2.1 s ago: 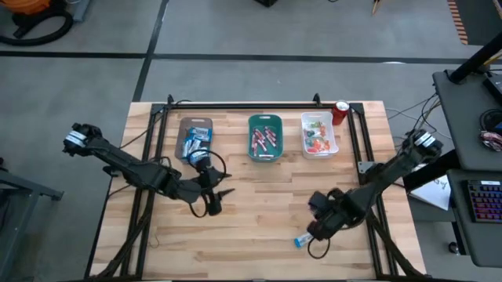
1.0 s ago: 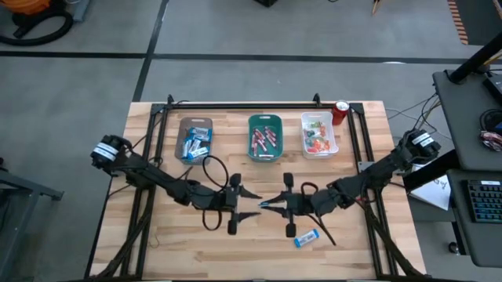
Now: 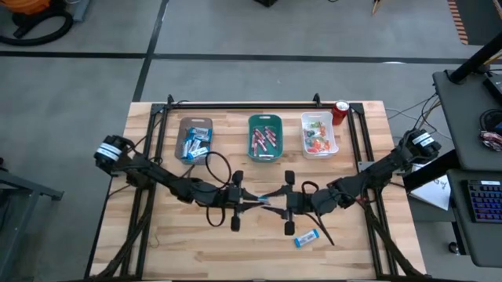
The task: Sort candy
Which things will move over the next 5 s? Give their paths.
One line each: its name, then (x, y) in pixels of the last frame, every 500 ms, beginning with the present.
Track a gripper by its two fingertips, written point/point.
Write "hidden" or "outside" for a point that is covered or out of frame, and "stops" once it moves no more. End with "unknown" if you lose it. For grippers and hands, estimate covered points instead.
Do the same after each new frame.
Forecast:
blue wrapped candy: (262, 201) hidden hidden hidden (194, 140) stops
blue and white wrapped candy: (306, 238) (306, 238) (306, 238) (306, 238) (306, 238) (306, 238) (306, 238) (306, 238) (306, 238) hidden (278, 203)
robot's left gripper: (264, 202)/(264, 203) (236, 173)/(236, 173) (191, 140)/(191, 140) (187, 134)/(191, 137) (208, 157)/(211, 161) (221, 203)/(221, 208) (224, 199)/(224, 204) (226, 202)/(226, 206) (227, 203)/(227, 208) (234, 209)/(234, 214) (248, 206)/(248, 210)
robot's right gripper: (262, 207)/(262, 198) (268, 190)/(272, 179) (268, 189)/(272, 178) (268, 183)/(273, 173) (264, 159)/(269, 150) (273, 204)/(274, 195) (300, 234)/(301, 226) (316, 246)/(315, 236) (311, 243)/(310, 234) (309, 235)/(309, 235) (283, 206)/(283, 206)

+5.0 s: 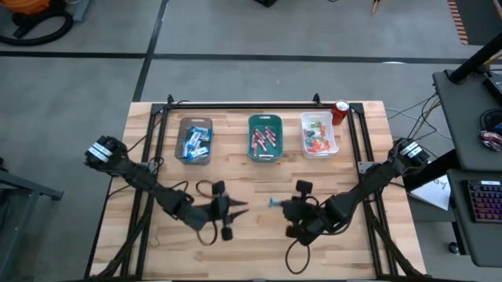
blue and white wrapped candy: (278, 203) (264, 186) (262, 204) (263, 203) (263, 203) (262, 203) (258, 198) (234, 171) (194, 142) (196, 145) (198, 148)
robot's left gripper: (248, 206)/(248, 210) (254, 187)/(257, 197) (254, 182)/(258, 193) (256, 200)/(256, 211) (263, 199)/(265, 210) (259, 198)/(262, 208) (260, 205)/(260, 206) (231, 169)/(232, 170) (196, 141)/(196, 142) (195, 140)/(197, 141) (203, 145)/(208, 150)
robot's right gripper: (283, 206)/(283, 206) (269, 188)/(269, 188) (265, 192)/(265, 192) (268, 201)/(268, 200) (264, 200)/(264, 199) (263, 200)/(263, 199) (260, 197)/(260, 197) (269, 193)/(269, 193) stops

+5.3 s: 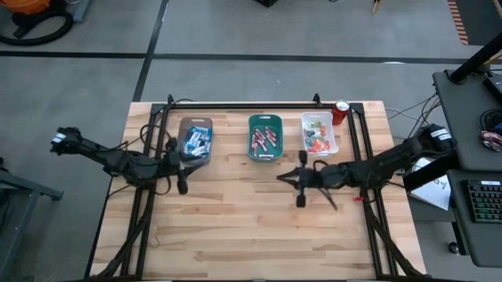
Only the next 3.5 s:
robot's left gripper: (204, 157)/(205, 163) (191, 160)/(192, 161) (197, 161)/(197, 161) (196, 153)/(196, 153) stops
robot's right gripper: (275, 180)/(275, 179) (297, 160)/(297, 160) (312, 159)/(312, 159) (314, 164)/(314, 164) stops

